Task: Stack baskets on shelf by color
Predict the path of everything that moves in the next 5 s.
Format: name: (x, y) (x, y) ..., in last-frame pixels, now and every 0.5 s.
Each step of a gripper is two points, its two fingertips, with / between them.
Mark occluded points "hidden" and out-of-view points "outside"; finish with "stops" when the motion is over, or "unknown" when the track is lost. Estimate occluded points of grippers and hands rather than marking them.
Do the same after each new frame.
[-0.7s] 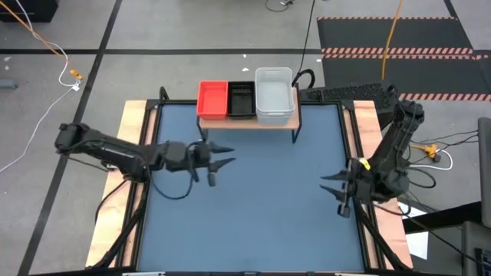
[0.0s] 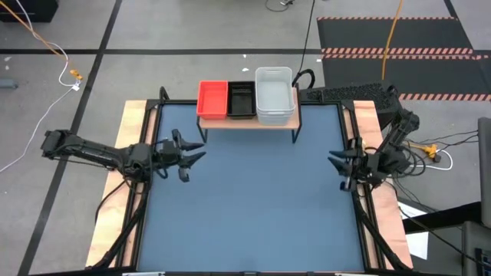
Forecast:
robot's left gripper: (205, 145)/(206, 152) (211, 146)/(211, 154) (205, 148)/(206, 156) (194, 146)/(195, 154) (193, 145)/(194, 152) (188, 146)/(189, 153) (187, 147)/(189, 154) (191, 149)/(192, 156) stops
robot's right gripper: (330, 157)/(331, 153) (327, 169)/(327, 166) (320, 160)/(320, 157) (323, 155)/(323, 153) (316, 155)/(317, 152) (319, 155)/(320, 152) (314, 161)/(314, 159) (312, 165)/(312, 163) stops

